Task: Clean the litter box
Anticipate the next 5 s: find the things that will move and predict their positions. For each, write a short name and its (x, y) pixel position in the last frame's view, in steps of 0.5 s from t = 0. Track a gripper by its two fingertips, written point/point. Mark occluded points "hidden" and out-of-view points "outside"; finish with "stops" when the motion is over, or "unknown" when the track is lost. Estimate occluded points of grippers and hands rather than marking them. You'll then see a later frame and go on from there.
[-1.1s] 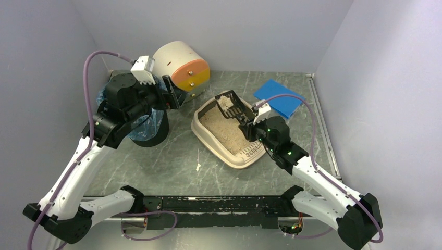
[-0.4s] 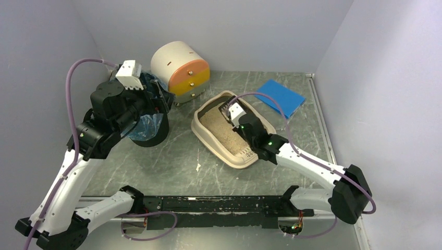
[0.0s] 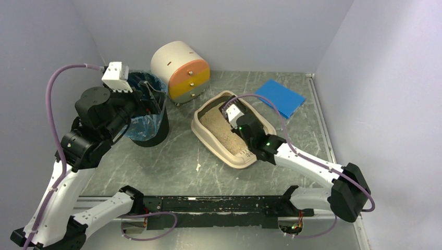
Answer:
black slotted litter scoop: (232, 115) (234, 114) (231, 114) (229, 113) (228, 111) (228, 109) (216, 90) (178, 77) (146, 75) (141, 77) (139, 84)
beige litter clump: hidden (228, 112) (224, 111) (221, 110) (220, 109) (219, 108) (205, 89) (168, 79) (139, 79) (136, 80) (137, 91)
robot's left gripper: (143, 92)/(165, 93) (141, 91)/(164, 92) (137, 88)/(161, 89) (132, 90)/(156, 90) (128, 91)/(152, 91) (128, 96)/(152, 97) (123, 100)/(147, 99) (113, 100)/(137, 98) (91, 98)/(113, 95) (81, 99)/(101, 97) (88, 100)/(108, 97)
robot's right gripper: (245, 126)/(248, 123) (245, 126)/(248, 124) (242, 125)/(245, 123) (239, 123)/(242, 121) (238, 120)/(241, 118) (238, 121)/(241, 119) (227, 104)/(230, 102) (192, 90)/(195, 86) (162, 87)/(163, 83) (161, 82)/(160, 79) (158, 86)/(156, 83)

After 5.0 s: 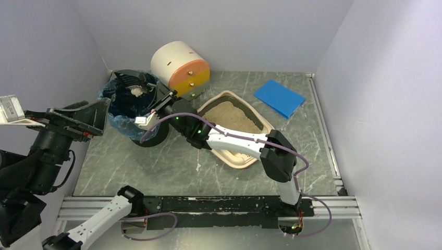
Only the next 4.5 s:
black slotted litter scoop: (139, 84) (137, 83) (142, 75) (180, 85) (218, 110) (231, 123) (234, 130) (236, 133) stops
robot's left gripper: (88, 99)/(108, 97) (90, 100)/(111, 97) (95, 100)/(116, 97) (117, 102)/(139, 102) (136, 107)/(158, 109) (147, 109)/(168, 113) (149, 109)/(169, 113) (151, 109)/(171, 113) (159, 110)/(177, 114) (170, 114)/(186, 119)
robot's right gripper: (158, 86)/(157, 83) (154, 84)/(153, 82) (158, 78)/(158, 75) (200, 101)/(202, 97) (235, 121)/(238, 119) (239, 134)/(243, 132) (242, 139)/(245, 138) (240, 142)/(250, 139) (237, 124)/(258, 121) (243, 114)/(264, 114)

